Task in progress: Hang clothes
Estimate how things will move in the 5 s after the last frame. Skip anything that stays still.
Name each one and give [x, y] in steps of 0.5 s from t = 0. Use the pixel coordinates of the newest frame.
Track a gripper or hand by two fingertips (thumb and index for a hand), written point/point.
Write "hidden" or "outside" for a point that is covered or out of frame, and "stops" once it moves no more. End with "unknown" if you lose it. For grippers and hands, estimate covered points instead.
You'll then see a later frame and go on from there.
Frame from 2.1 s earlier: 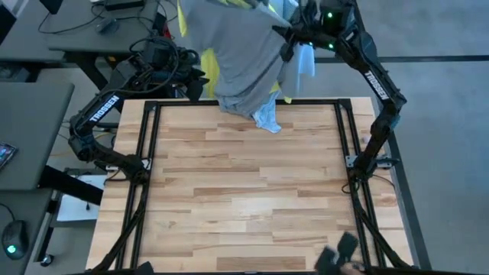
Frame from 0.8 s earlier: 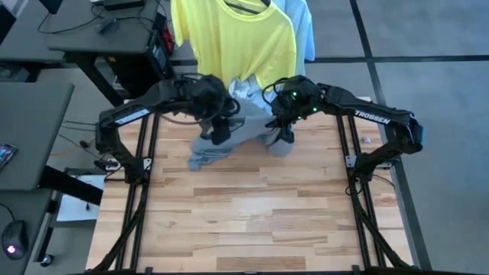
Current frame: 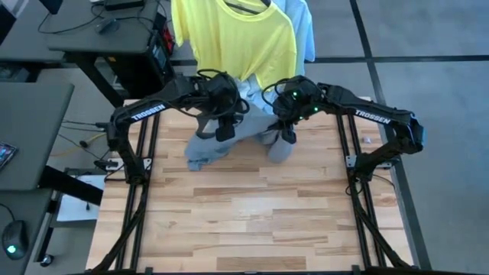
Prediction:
dark gray hanger: [237, 118] [226, 120] [203, 97] [208, 98] [192, 160] [179, 187] stops
robot's left gripper: [236, 117]/[236, 121] [225, 119]/[225, 123] [205, 106]/[205, 106] [208, 105]/[208, 105] [195, 160]/[195, 160] [181, 176]/[183, 176] [192, 154]/[195, 155] [195, 121]/[198, 124] [198, 108]/[200, 111] [199, 101]/[202, 103] [196, 105]/[199, 107]
robot's right gripper: [268, 127]/[268, 124] [278, 119]/[278, 119] [287, 132]/[287, 132] [283, 144]/[283, 144] [284, 150]/[284, 150] [281, 151]/[281, 149] [274, 141]/[275, 139] [273, 106]/[276, 103] [289, 103]/[295, 99] [292, 14]/[299, 8] [273, 18]/[279, 12]

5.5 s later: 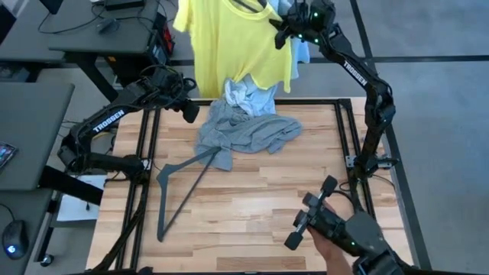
yellow t-shirt: [235, 42] [237, 47] [236, 65] [238, 82] [241, 90] [240, 91] [240, 92] [241, 94] [237, 101] [234, 108] [231, 117]
light blue collared shirt: [258, 50] [258, 50] [253, 49] [248, 48] [247, 47] [247, 47] [247, 47] [247, 47] [248, 46] stops
dark gray hanger: [244, 5] [243, 11] [242, 33] [237, 61] [233, 76] [232, 78] [232, 80] [232, 84] [224, 93] [209, 97] [203, 96]
hand on the right: [309, 227]/[324, 202] [313, 246]/[323, 217] [315, 261]/[321, 242] outside outside outside outside outside outside outside outside
robot's left gripper: [196, 105]/[199, 108] [196, 105]/[199, 108] [194, 86]/[197, 89] [219, 81]/[221, 88] [227, 72]/[230, 82] [229, 70]/[232, 80] [230, 68]/[232, 78] [233, 79]/[233, 81] [226, 89]/[226, 91] [206, 103]/[207, 105] [219, 73]/[220, 75]
robot's right gripper: [270, 20]/[271, 19] [271, 17]/[272, 15] [264, 36]/[265, 34] [259, 67]/[259, 65] [257, 75]/[257, 73] [257, 76]/[257, 74] [257, 78]/[258, 76] [258, 81]/[258, 78] [264, 93]/[264, 92] [277, 98]/[277, 98] [269, 113]/[269, 113]

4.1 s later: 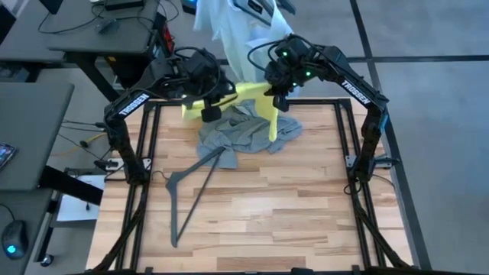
yellow t-shirt: [236, 102] [234, 110] [232, 117] [234, 118] [234, 118] [234, 118] [233, 121] [233, 125] stops
dark gray hanger: [222, 95] [206, 98] [200, 106] [192, 159] [189, 190] [193, 205] [196, 211] stops
hand on the right: outside outside outside outside outside outside outside outside [329, 270]/[340, 260] [326, 263]/[339, 250] [322, 249]/[337, 234]
robot's left gripper: [222, 93]/[223, 95] [203, 104]/[203, 105] [219, 74]/[219, 75] [195, 143]/[195, 144] [200, 178]/[201, 178] [191, 173]/[196, 174] [212, 143]/[215, 145] [214, 121]/[216, 123] [204, 77]/[207, 81] [200, 73]/[203, 77] [201, 73]/[204, 77]
robot's right gripper: [266, 94]/[266, 94] [279, 98]/[279, 98] [270, 118]/[270, 118] [276, 121]/[276, 121] [272, 121]/[272, 121] [272, 120]/[272, 120] [275, 137]/[275, 136] [277, 136]/[278, 131] [250, 84]/[251, 77] [284, 14]/[290, 7] [274, 25]/[279, 18]

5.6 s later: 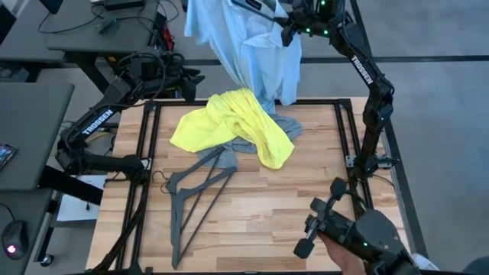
light blue collared shirt: [249, 47] [242, 57] [236, 68] [232, 83] [231, 100] [231, 105] stops
dark gray hanger: [252, 6] [246, 23] [240, 40] [235, 62] [232, 85] [231, 95] [231, 101] [231, 101] [231, 101] [230, 102] [227, 105]
hand on the right: [318, 234]/[334, 215] [309, 248]/[321, 233] [300, 263]/[307, 252] outside outside outside outside outside outside outside outside
robot's left gripper: [201, 72]/[204, 76] [200, 72]/[204, 76] [200, 64]/[203, 69] [213, 68]/[215, 76] [225, 84]/[227, 92] [216, 86]/[218, 95] [233, 88]/[235, 96] [230, 99]/[231, 107] [230, 94]/[232, 102] [231, 101]/[232, 105] [224, 107]/[224, 108]
robot's right gripper: [275, 19]/[276, 17] [271, 14]/[272, 12] [259, 39]/[260, 37] [249, 78]/[250, 76] [254, 94]/[254, 93] [257, 94]/[257, 92] [251, 103]/[251, 101] [252, 104]/[252, 102] [251, 104]/[251, 102] [251, 104]/[251, 102] [261, 106]/[261, 105]

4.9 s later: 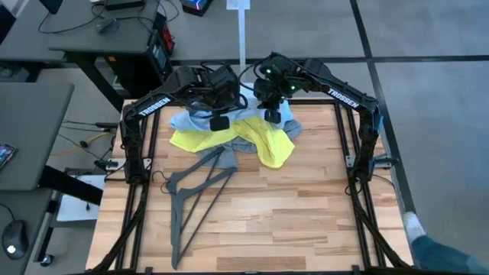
light blue collared shirt: [231, 108] [232, 108] [234, 109] [235, 109] [239, 109] [249, 109] [249, 112] [248, 116] [246, 119] stops
dark gray hanger: [228, 104] [222, 108] [218, 108] [217, 108] [217, 107] [218, 106] [216, 99] [212, 92] [209, 84] [204, 109] [204, 120]
robot's left gripper: [226, 105]/[226, 107] [225, 108]/[225, 110] [218, 110]/[218, 111] [218, 109]/[218, 110] [218, 109]/[218, 110] [217, 110]/[218, 111] [230, 86]/[230, 88] [218, 83]/[219, 84] [209, 82]/[210, 83] [205, 107]/[205, 108] [209, 117]/[209, 118]
robot's right gripper: [260, 106]/[260, 104] [267, 104]/[267, 102] [276, 108]/[277, 103] [270, 113]/[271, 107] [274, 105]/[274, 105] [299, 90]/[299, 90] [280, 103]/[280, 103] [282, 102]/[282, 101] [272, 81]/[273, 79] [258, 60]/[263, 51] [242, 99]/[242, 89]

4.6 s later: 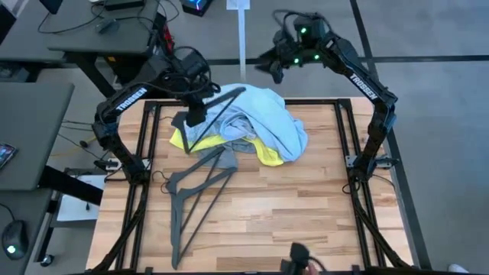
dark gray hanger: [203, 116] [205, 121] [204, 119] [204, 115] [206, 105] [213, 101] stops
robot's left gripper: [205, 112]/[206, 113] [208, 117]/[209, 118] [208, 117]/[208, 118] [208, 111]/[208, 115] [205, 86]/[206, 92] [195, 77]/[195, 83] [191, 79]/[191, 85] [187, 78]/[186, 84] [183, 89]/[183, 89] [191, 101]/[191, 101] [185, 89]/[186, 92]
robot's right gripper: [255, 67]/[259, 58] [239, 103]/[240, 94] [239, 107]/[239, 100] [240, 101]/[240, 100] [249, 98]/[249, 97] [261, 94]/[261, 93] stops

